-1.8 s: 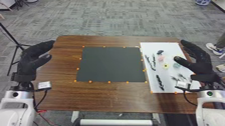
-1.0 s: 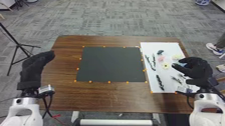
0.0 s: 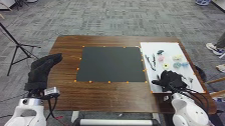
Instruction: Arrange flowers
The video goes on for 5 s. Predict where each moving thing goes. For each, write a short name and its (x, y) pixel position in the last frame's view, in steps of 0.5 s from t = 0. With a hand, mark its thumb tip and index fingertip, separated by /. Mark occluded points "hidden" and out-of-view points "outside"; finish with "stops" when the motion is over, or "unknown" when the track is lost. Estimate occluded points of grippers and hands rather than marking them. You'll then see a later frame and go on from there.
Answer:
straight green leafy sprig: (160, 82) (158, 83) (157, 83) (158, 79) (148, 71) (121, 67) (105, 65) (97, 69) (92, 76) (89, 79) (89, 79)
left robot hand: (52, 61)/(62, 54) (54, 61)/(63, 55) (54, 62)/(64, 55) (54, 61)/(63, 55) (47, 59)/(56, 53) (33, 57)/(43, 52) (31, 59)/(41, 55) (30, 64)/(41, 59) (34, 62)/(44, 57) (36, 61)/(46, 56) (36, 60)/(47, 56)
right robot hand: (152, 82)/(161, 78) (154, 83)/(160, 79) (155, 84)/(158, 80) (155, 78)/(158, 75) (145, 69)/(148, 67) (119, 65)/(122, 63) (103, 64)/(106, 62) (96, 69)/(98, 67) (94, 70)/(96, 68) (93, 71)/(92, 67) (93, 80)/(83, 73)

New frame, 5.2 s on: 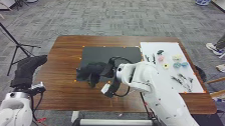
left robot hand: (36, 61)/(47, 56) (37, 61)/(47, 56) (39, 60)/(49, 55) (41, 59)/(51, 55) (43, 59)/(52, 55) (43, 59)/(52, 55) (43, 60)/(53, 55) (45, 60)/(54, 55) (42, 60)/(52, 55) (40, 60)/(49, 55) (40, 59)/(50, 54)
right robot hand: (92, 86)/(77, 77) (101, 93)/(83, 86) (103, 92)/(85, 87) (102, 95)/(84, 88) (100, 93)/(84, 86) (102, 93)/(85, 87) (103, 92)/(86, 87) (102, 91)/(86, 85) (98, 87)/(81, 80) (94, 82)/(77, 75) (92, 79)/(75, 74)

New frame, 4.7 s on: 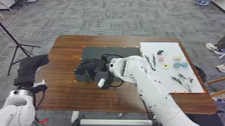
left robot hand: (39, 60)/(48, 55) (41, 58)/(50, 53) (44, 56)/(53, 51) (46, 56)/(55, 52) (47, 63)/(56, 59) (48, 66)/(57, 62) (48, 67)/(57, 63) (48, 72)/(57, 68) (44, 69)/(51, 65) (45, 68)/(52, 65) (47, 68)/(54, 65)
right robot hand: (92, 80)/(75, 72) (92, 79)/(76, 75) (91, 79)/(76, 77) (91, 78)/(77, 79) (93, 78)/(79, 78) (95, 76)/(81, 76) (94, 74)/(80, 74) (93, 74)/(79, 74) (92, 77)/(79, 76) (95, 76)/(81, 76) (97, 75)/(83, 75)

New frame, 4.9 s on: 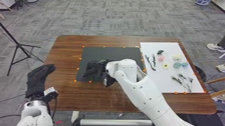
right robot hand: (97, 76)/(83, 76) (96, 74)/(82, 73) (96, 72)/(82, 71) (98, 73)/(84, 72) (101, 76)/(88, 76) (104, 79)/(91, 79) (101, 80)/(88, 80) (116, 73)/(106, 73) (156, 54)/(158, 52) (177, 62)/(184, 59) (179, 77)/(186, 74)

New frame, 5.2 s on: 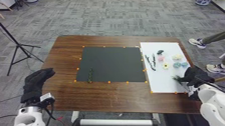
three-branched green sprig: (182, 83) (182, 73) (174, 63) (132, 58) (110, 66) (108, 69) (107, 69) (106, 68) (105, 71) (106, 71) (107, 72)
left robot hand: (45, 71)/(53, 69) (45, 72)/(52, 69) (44, 72)/(52, 69) (44, 71)/(52, 68) (47, 70)/(54, 67) (50, 70)/(57, 67) (51, 70)/(58, 67) stops
right robot hand: (177, 80)/(184, 77) (179, 69)/(184, 67) (171, 59)/(175, 57) (131, 54)/(135, 52) (109, 63)/(112, 60) (106, 66)/(109, 63) (106, 65)/(109, 62) (105, 64)/(108, 61) (104, 66)/(108, 63) (105, 65)/(109, 62) (103, 64)/(109, 60)

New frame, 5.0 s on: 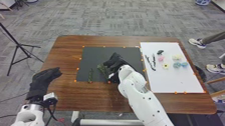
forked dark green sprig: (151, 62) (151, 62) (151, 62) (151, 62) (151, 62) (151, 62) (151, 62) (149, 62) (147, 60) (140, 51) (135, 58)
right robot hand: (103, 64)/(109, 60) (123, 46)/(127, 42) (158, 27)/(161, 17) (161, 53)/(167, 51) (150, 58)/(156, 55) (146, 60)/(152, 56) (145, 62)/(150, 58) (146, 62)/(149, 58) (146, 60)/(148, 57) (140, 53)/(142, 49) (134, 59)/(136, 56)

